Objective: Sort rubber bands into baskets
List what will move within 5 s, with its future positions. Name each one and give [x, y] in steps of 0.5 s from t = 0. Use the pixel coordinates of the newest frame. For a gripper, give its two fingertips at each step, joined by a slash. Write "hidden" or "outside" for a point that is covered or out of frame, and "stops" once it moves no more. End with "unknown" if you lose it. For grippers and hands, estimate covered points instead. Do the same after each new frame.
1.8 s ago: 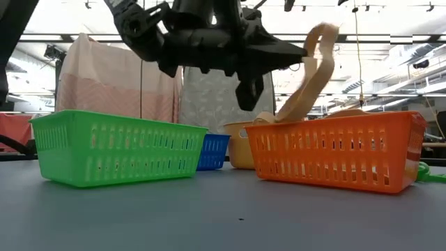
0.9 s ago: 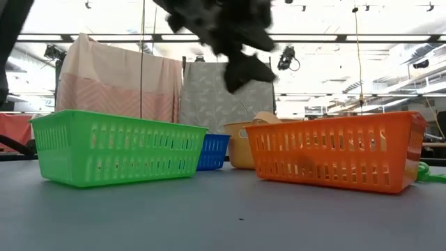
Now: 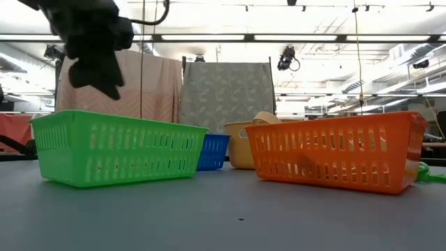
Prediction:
thin red rubber band: hidden hidden hidden hidden hidden hidden [181, 105] [183, 123] hidden hidden hidden
robot's left gripper: [120, 100]/[126, 88] [106, 148]/[120, 145] [107, 165]/[122, 163] [114, 166]/[115, 166] [103, 139]/[103, 139] [137, 83]/[137, 83] [179, 93]/[179, 93] [177, 112]/[178, 112] [170, 115]/[174, 113] [184, 69]/[193, 60] [177, 41]/[185, 28]
robot's right gripper: outside outside outside outside outside outside outside outside outside outside [304, 67]/[316, 74]

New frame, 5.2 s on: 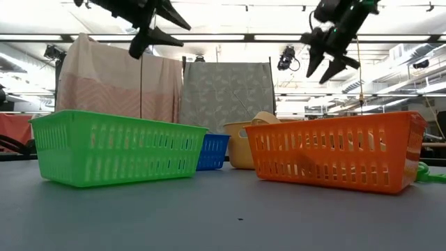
robot's right gripper: [306, 78]/[319, 84] [315, 114]/[329, 118] [332, 143]/[349, 146] [321, 147]/[337, 151] [319, 150]/[335, 153] [321, 157]/[338, 159] [315, 154]/[331, 157] [314, 164]/[331, 166] [317, 164]/[322, 165] [315, 148]/[315, 148] [309, 98]/[309, 98]

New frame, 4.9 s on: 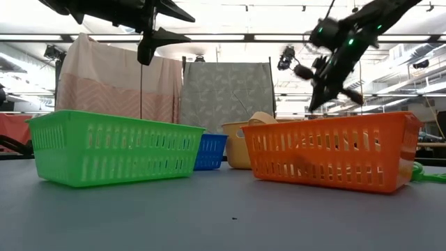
thin red rubber band: [307, 128] [276, 95] [245, 62] [207, 71] [192, 94] hidden hidden hidden hidden hidden hidden
robot's right gripper: [309, 109]/[309, 109] [298, 48]/[298, 48] [256, 24]/[256, 25] [217, 40]/[217, 40] [192, 59]/[192, 60] [178, 64]/[179, 71] [184, 48]/[187, 76] [340, 34]/[331, 59] outside outside outside

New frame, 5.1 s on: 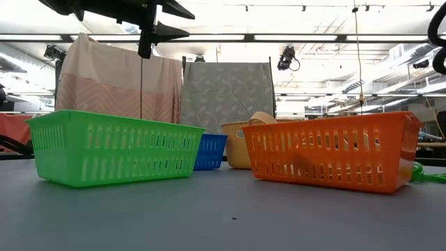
thin red rubber band: hidden hidden [249, 61] [217, 88] [190, 115] hidden hidden hidden hidden hidden hidden
robot's left gripper: [190, 34]/[195, 18] [190, 34]/[195, 18] [193, 8]/outside outside outside outside outside [205, 13]/outside [209, 79]/[214, 73] [182, 140]/[183, 140] [174, 150]/[173, 149]
robot's right gripper: outside outside [334, 50]/[334, 50] [213, 73]/[213, 73] [184, 98]/[186, 102] [172, 86]/[182, 105] [204, 84]/[211, 93] [278, 75]/[279, 80] [313, 56]/[318, 70] [291, 40]/[293, 62] [250, 39]/[255, 62]

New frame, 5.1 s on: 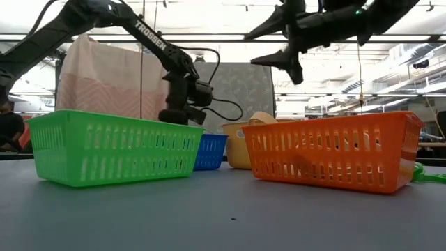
robot's left gripper: [172, 152]/[170, 152] [169, 159]/[164, 160] [182, 156]/[176, 158] [184, 157]/[180, 158] [192, 136]/[192, 136] [204, 71]/[204, 71] [195, 63]/[195, 63] [187, 118]/[186, 118] [188, 147]/[186, 148] [183, 156]/[181, 157] [182, 163]/[180, 164]
robot's right gripper: [245, 40]/[250, 63] [241, 40]/[245, 65] [243, 37]/[246, 63] [243, 35]/[246, 62] [243, 19]/[243, 45] [254, 11]/[253, 33] [257, 12]/[254, 34] [256, 16]/[254, 39] [252, 9]/[252, 33] stops

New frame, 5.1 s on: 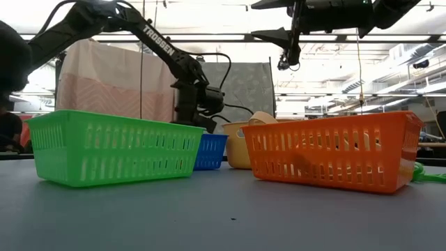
thin red rubber band: hidden hidden [183, 66] [183, 88] [190, 122] hidden hidden hidden hidden hidden hidden
robot's left gripper: [181, 164]/[181, 164] [207, 124]/[207, 124] [209, 59]/[209, 59] [198, 64]/[198, 64] [189, 113]/[189, 113] [179, 112]/[183, 101] [196, 35]/[201, 15] [191, 55]/[197, 33] stops
robot's right gripper: [252, 10]/[252, 35] outside/[251, 11] outside outside outside outside outside/[263, 1] [315, 23]/[319, 54] outside outside outside

